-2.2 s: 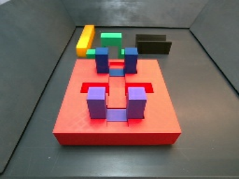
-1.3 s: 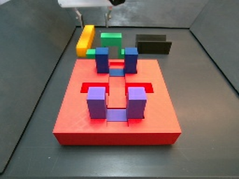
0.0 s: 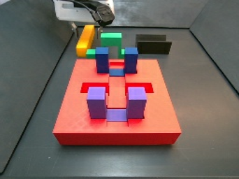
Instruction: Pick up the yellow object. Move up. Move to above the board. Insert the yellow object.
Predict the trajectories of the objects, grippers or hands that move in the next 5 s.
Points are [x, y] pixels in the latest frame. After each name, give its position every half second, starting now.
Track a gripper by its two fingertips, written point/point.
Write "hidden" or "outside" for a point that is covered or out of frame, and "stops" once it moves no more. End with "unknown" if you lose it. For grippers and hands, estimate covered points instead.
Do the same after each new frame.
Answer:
gripper: [98, 39]/[78, 37] [98, 41]/[78, 39] [97, 43]/[78, 41] [91, 42]/[82, 41] [93, 43]/[84, 42] [93, 42]/[83, 41] [93, 36]/[83, 36] [88, 6]/[77, 6] outside outside outside

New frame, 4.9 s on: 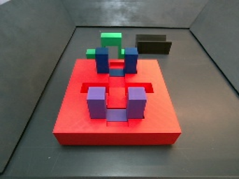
yellow bar: hidden hidden hidden [117, 28] [118, 46] [119, 64] [118, 70] [118, 77] [118, 82] stops
gripper: outside outside outside [130, 26]/[108, 25] [127, 50]/[108, 49] [126, 60]/[108, 59] [125, 66]/[108, 65] [124, 73]/[107, 72] [124, 79]/[107, 77] stops

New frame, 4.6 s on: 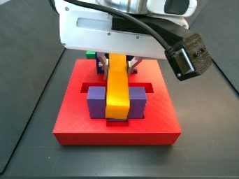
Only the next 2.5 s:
yellow bar: [118, 83] [118, 84] [118, 85] [119, 88] [119, 90] [119, 92]
gripper: [124, 79]/[108, 77] [124, 79]/[108, 77] [124, 80]/[108, 79] [126, 86]/[110, 84] [125, 88]/[109, 87] [125, 90]/[109, 88]

